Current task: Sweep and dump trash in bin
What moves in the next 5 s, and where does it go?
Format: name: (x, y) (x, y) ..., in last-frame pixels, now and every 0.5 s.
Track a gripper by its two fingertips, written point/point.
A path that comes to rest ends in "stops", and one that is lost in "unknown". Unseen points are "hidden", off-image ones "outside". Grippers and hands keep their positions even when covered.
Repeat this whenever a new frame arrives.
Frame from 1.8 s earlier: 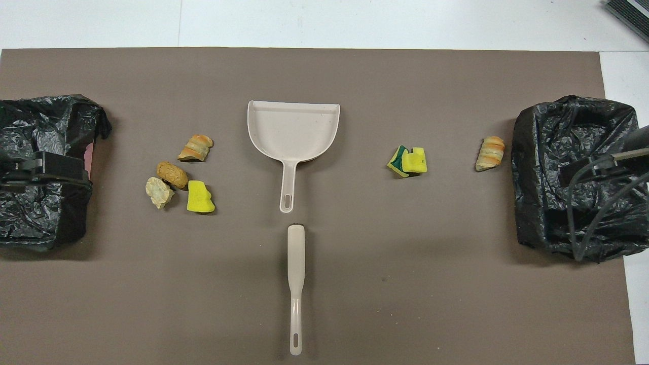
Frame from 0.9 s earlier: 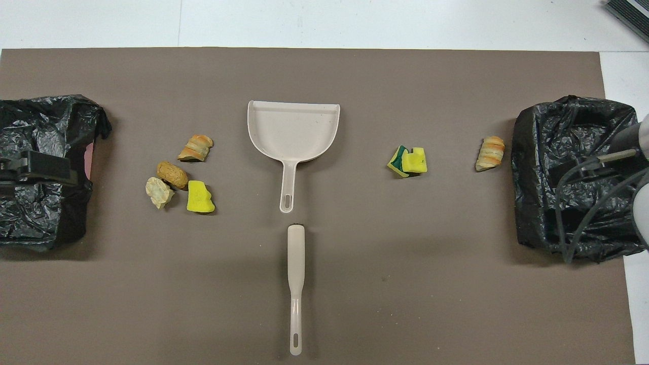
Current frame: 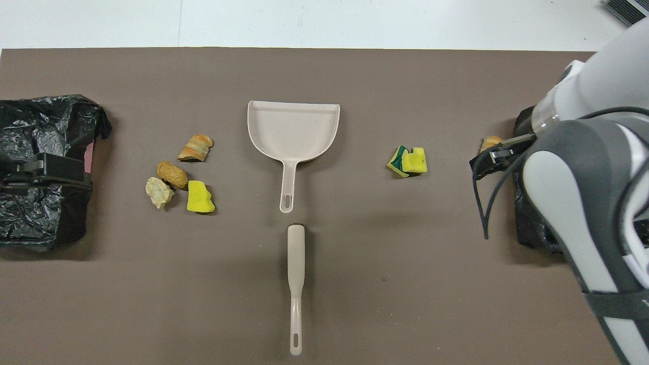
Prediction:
beige dustpan: (293, 140) (293, 140) (293, 140) (293, 140) (293, 140) (294, 138) (312, 122) (339, 108) (360, 124) (363, 145) (364, 156)
robot's left gripper: (83, 180)/(23, 188) (86, 180)/(26, 188) (101, 183)/(41, 189) (109, 190)/(51, 195) (114, 193)/(56, 198) (130, 195)/(74, 200) (178, 211)/(127, 211) (257, 268)/(210, 264) (308, 295)/(268, 288) (314, 309)/(276, 301) (315, 311)/(277, 305)
robot's right gripper: (527, 164)/(481, 174) (435, 156)/(392, 162) (364, 165)/(324, 166) (326, 172)/(288, 170) (308, 183)/(276, 181) (298, 182)/(285, 182) (312, 163)/(299, 164) (377, 149)/(365, 156) (418, 148)/(410, 159) (424, 150)/(421, 163) (429, 154)/(428, 167)

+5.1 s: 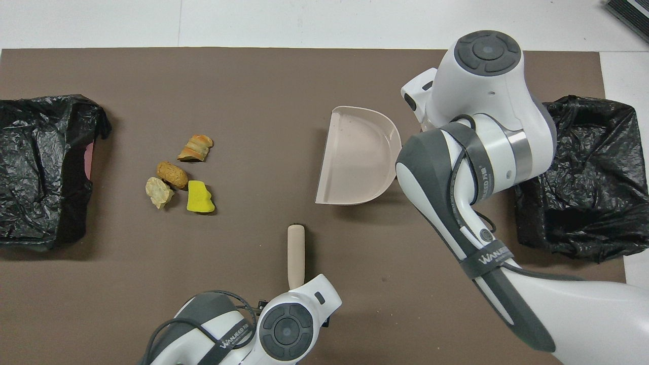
beige dustpan: (364, 157) (366, 160) (356, 164) (339, 180) (331, 188) (333, 188) (328, 187) (312, 185) stops
beige hand brush: (296, 286) (298, 286) (277, 271) (180, 219) (110, 197) (144, 212) (191, 218) (240, 220) (246, 202) (174, 165) (146, 151)
brown oval bread roll: (172, 174) (172, 174) (172, 174) (172, 174) (172, 174) (177, 175) (215, 176) (263, 173) (284, 170) stops
pale bread piece: (159, 193) (159, 193) (159, 193) (159, 193) (159, 193) (167, 195) (213, 201) (261, 197) (279, 193) stops
yellow sponge piece: (200, 198) (200, 198) (200, 198) hidden (200, 198) (204, 199) (237, 208) (288, 213) (301, 213) stops
robot's left gripper: (314, 311)/(276, 305) (300, 308)/(289, 306) (283, 293)/(272, 292) (186, 240)/(173, 242) (105, 218)/(93, 220) (149, 237)/(138, 238) (200, 242)/(189, 242) (252, 243)/(242, 244) (260, 225)/(249, 227) (173, 189)/(161, 188) (143, 176)/(133, 175)
robot's right gripper: (429, 154)/(428, 167) (428, 153)/(427, 167) (415, 156)/(415, 169) (392, 171)/(392, 184) (387, 178)/(387, 190) (389, 176)/(390, 188) (384, 177)/(384, 189) (366, 177)/(365, 190) stops

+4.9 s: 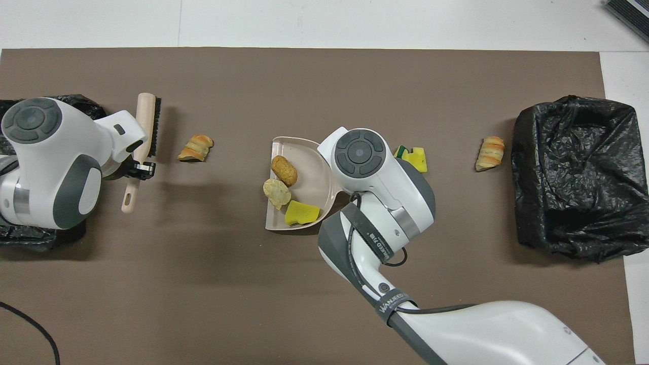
beige dustpan: (308, 185) (308, 185) (308, 185) (308, 185) (308, 184) (324, 174) (371, 154) (451, 144) (551, 153) (623, 156) (636, 141)
beige hand brush: (142, 148) (169, 165) (219, 188) (250, 206) (247, 211) (236, 237) (258, 271) (273, 287) (278, 291) stops
striped croissant piece: (196, 148) (197, 148) (244, 164) (273, 177) (284, 178) (302, 167) (348, 148) (425, 138) (521, 146) (597, 149) (572, 139)
brown oval bread roll: (284, 170) (284, 170) (284, 170) (292, 172) (303, 173) (324, 165) (371, 145) (450, 134) (546, 142) (628, 147) (600, 133)
pale bread piece: (277, 193) (277, 193) (277, 193) (286, 198) (293, 201) (309, 193) (355, 175) (434, 167) (531, 175) (604, 178) (594, 166)
yellow sponge piece: (301, 213) (301, 213) (301, 213) (309, 210) (314, 209) (331, 200) (378, 183) (459, 174) (557, 183) (634, 188) (628, 172)
robot's left gripper: (142, 174)/(131, 173) (166, 188)/(156, 187) (210, 207)/(200, 205) (257, 234)/(247, 232) (254, 232)/(243, 231) (236, 259)/(223, 259) (269, 296)/(258, 295) (280, 309)/(269, 310) stops
robot's right gripper: (363, 178)/(362, 190) (363, 178)/(362, 190) (363, 178)/(362, 190) (363, 178)/(363, 190) (365, 178)/(364, 190) (376, 171)/(375, 184) (436, 148)/(434, 162) (523, 133)/(524, 147) (629, 144)/(631, 158) outside outside

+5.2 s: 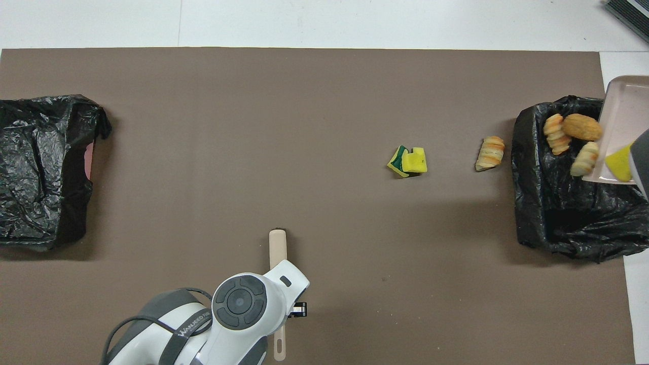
beige dustpan: (639, 133) (645, 124) (646, 124) (646, 124) (635, 123) (583, 124) (508, 135) (434, 123) (388, 109) (352, 112) (322, 123)
pale bread piece: (585, 159) (559, 170) (559, 170) (559, 170) (559, 170) (559, 170) (559, 170) hidden hidden (559, 170) (559, 170)
yellow sponge piece: (621, 163) (610, 155) hidden hidden hidden hidden hidden hidden (609, 155) stops
robot's left gripper: (288, 310)/(270, 311) (287, 290)/(249, 294) (238, 228)/(199, 240) (194, 216)/(152, 223) (143, 210)/(96, 209) (93, 199)/(38, 198) (84, 173)/(26, 170) (113, 174)/(56, 174) (97, 182)/(38, 183) (97, 165)/(42, 169) (97, 164)/(41, 169)
robot's right gripper: outside outside outside outside outside outside (591, 131)/(590, 146) (500, 135)/(496, 148) (439, 147)/(429, 155) (370, 167)/(358, 170) (331, 171)/(319, 171)

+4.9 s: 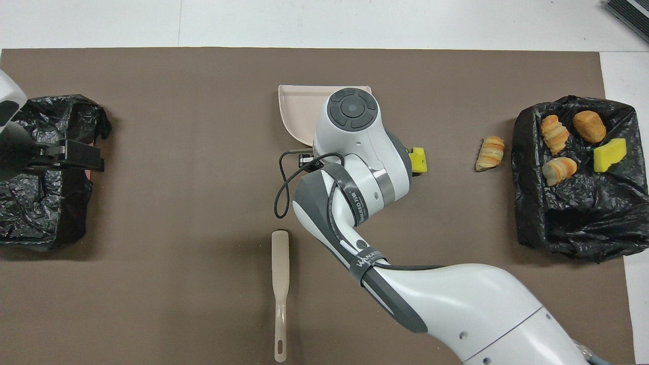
beige dustpan: (324, 123) (310, 125) stops
robot's left gripper: (97, 164)/(42, 169) (97, 164)/(41, 169) (97, 164)/(41, 169) (97, 164)/(41, 169) (97, 164)/(41, 169) (97, 165)/(41, 169) (79, 168)/(21, 174) stops
robot's right gripper: (335, 170)/(323, 170) (321, 172)/(303, 171) (334, 163)/(295, 163) (409, 136)/(366, 139) (499, 116)/(452, 121) (625, 126)/(574, 133) outside/(594, 152) (643, 172)/(586, 175) (566, 187)/(513, 193) (447, 219)/(400, 223) (361, 249)/(317, 248)

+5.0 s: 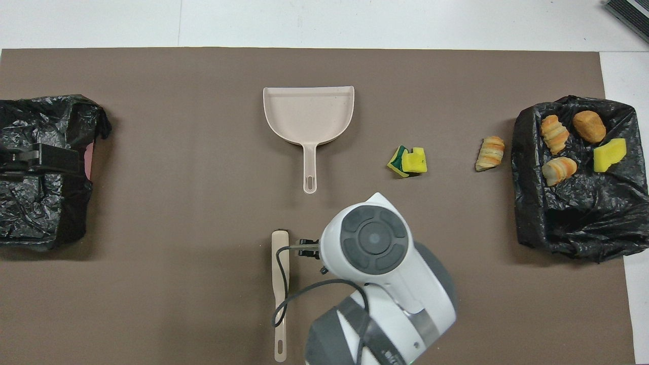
beige hand brush: (280, 292) (280, 292) (280, 292) (281, 292) (285, 293) (325, 273) (395, 235) (463, 206) (497, 190) (468, 184) (435, 176)
green and yellow sponge piece: (408, 161) (408, 161) (408, 161) (408, 161) (408, 161) (408, 161) (408, 161) (408, 161) (408, 161) (408, 161) (383, 162)
striped bread piece: (490, 153) (490, 153) (490, 153) (490, 153) (490, 153) (490, 153) (490, 153) (490, 153) (483, 153) (463, 153) (417, 147)
robot's left gripper: (77, 168)/(18, 174) (77, 168)/(18, 174) (78, 173)/(20, 179) (113, 166)/(55, 167) (156, 150)/(103, 150) (201, 138)/(152, 134) (270, 149)/(228, 144) (317, 155)/(279, 151) (337, 173)/(302, 168) (327, 165)/(293, 162) (313, 168)/(301, 167)
robot's right gripper: (361, 249)/(318, 247) (317, 286)/(275, 283) (306, 304)/(270, 305) (299, 318)/(269, 320) (293, 321)/(282, 322) (323, 314)/(312, 314) (390, 276)/(378, 274) (479, 227)/(466, 226) (521, 215)/(509, 214) (489, 204)/(477, 204) (431, 203)/(420, 204)

